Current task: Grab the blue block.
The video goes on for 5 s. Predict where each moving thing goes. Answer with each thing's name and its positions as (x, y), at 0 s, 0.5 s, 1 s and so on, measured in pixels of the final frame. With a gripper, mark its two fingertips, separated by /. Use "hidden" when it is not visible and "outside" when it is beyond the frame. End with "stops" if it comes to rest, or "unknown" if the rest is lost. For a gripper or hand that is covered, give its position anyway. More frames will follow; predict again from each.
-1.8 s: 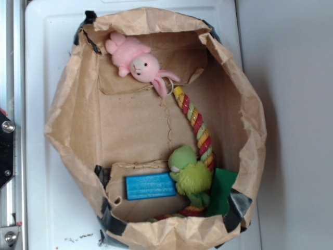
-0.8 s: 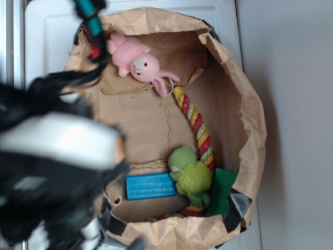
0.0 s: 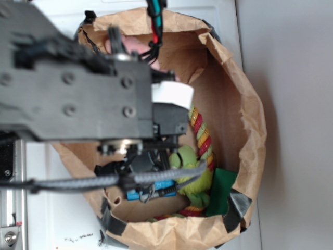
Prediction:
robot's right gripper: (152, 111)/(166, 169) (135, 136)/(148, 190) (135, 136)/(148, 190) (137, 135)/(150, 189) (158, 133)/(174, 182) (142, 141)/(157, 196) (127, 135)/(144, 196) (149, 117)/(172, 171) (163, 114)/(186, 163) (160, 133)/(176, 183) (154, 152)/(167, 203)

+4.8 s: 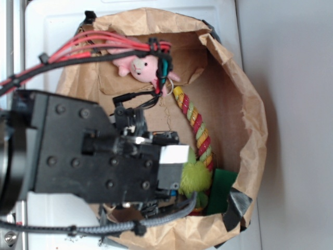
robot's right gripper: (156, 146)/(170, 196) (157, 159)/(167, 210) (157, 174)/(165, 227) (162, 174)/(171, 224) (167, 175)/(175, 224) (174, 175)/(182, 224) (180, 172)/(189, 221) (180, 168)/(188, 217) (171, 165)/(180, 215) (176, 159)/(185, 209) (178, 158)/(187, 205)

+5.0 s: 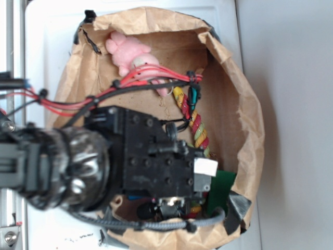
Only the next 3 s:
blue block: (151, 186) (150, 184) (147, 182) hidden hidden (136, 149) (130, 143)
robot's right gripper: (178, 158)/(187, 205) (174, 160)/(183, 206) (171, 163)/(179, 204) (172, 161)/(180, 197) (171, 142)/(183, 180) (168, 125)/(182, 166) (165, 114)/(180, 160)

